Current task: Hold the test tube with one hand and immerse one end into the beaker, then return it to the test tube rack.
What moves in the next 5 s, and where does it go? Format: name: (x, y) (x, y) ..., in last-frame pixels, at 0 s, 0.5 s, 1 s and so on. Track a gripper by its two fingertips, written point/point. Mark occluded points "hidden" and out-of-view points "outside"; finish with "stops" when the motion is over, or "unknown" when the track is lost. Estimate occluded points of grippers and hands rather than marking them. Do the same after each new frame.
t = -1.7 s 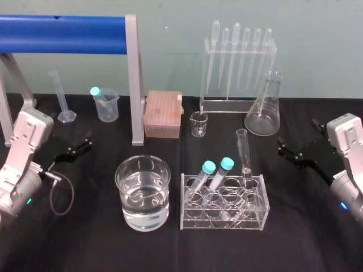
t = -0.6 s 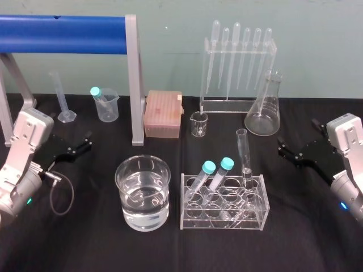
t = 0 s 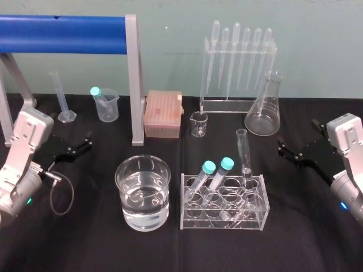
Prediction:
glass test tube: (247, 167) (247, 167) (247, 167) (247, 167) (247, 167) (247, 167) (247, 167) (247, 167) (248, 166) (249, 163) (249, 137)
robot's right gripper: (279, 137)/(310, 121) (287, 96)/(319, 86) (257, 97)/(281, 76) (237, 137)/(257, 114) (230, 147)/(248, 124) (226, 148)/(245, 126) (226, 147)/(245, 125) (228, 144)/(242, 128) (234, 139)/(239, 133) (235, 139)/(239, 133) (244, 112)/(249, 107)

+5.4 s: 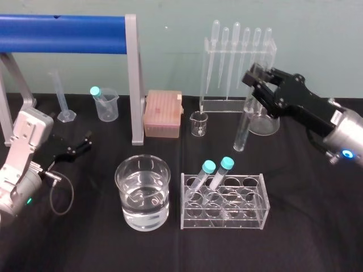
glass test tube: (248, 106) (229, 104) (225, 105) (226, 105) (226, 105) (213, 95) (184, 100) (151, 124) (139, 149) (138, 158) (139, 161)
robot's right gripper: (245, 73)/(250, 68) (217, 74)/(221, 69) (218, 74)/(222, 68) (218, 73)/(223, 68) (219, 73)/(223, 68) (215, 69)/(219, 63) (162, 52)/(164, 44) (128, 92)/(129, 84) (121, 122)/(123, 115) (120, 138)/(121, 131) (120, 142)/(121, 134)

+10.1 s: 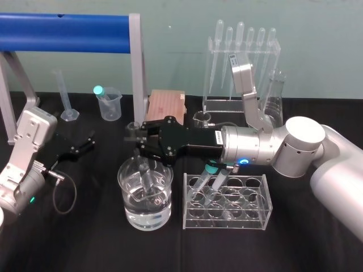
glass test tube: (142, 160) (141, 160) (140, 161) (139, 161) (142, 131) (195, 66) (272, 91) (273, 121) (260, 140) (252, 151) (250, 158)
robot's right gripper: (120, 140)/(121, 133) (120, 140)/(121, 133) (120, 140)/(121, 133) (120, 140)/(121, 133) (122, 125)/(123, 117) (177, 21)/(179, 11) (277, 50)/(282, 44) (276, 90)/(280, 84) (250, 108)/(253, 102) (242, 121)/(245, 116) (238, 132)/(241, 127)

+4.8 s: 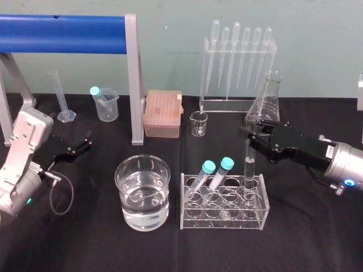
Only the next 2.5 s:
glass test tube: (250, 158) (249, 159) (248, 161) (247, 167) stops
robot's right gripper: (239, 129)/(242, 124) (238, 132)/(241, 127) (236, 134)/(242, 124) (233, 139)/(245, 119) (256, 89)/(275, 64) (291, 114)/(319, 99)

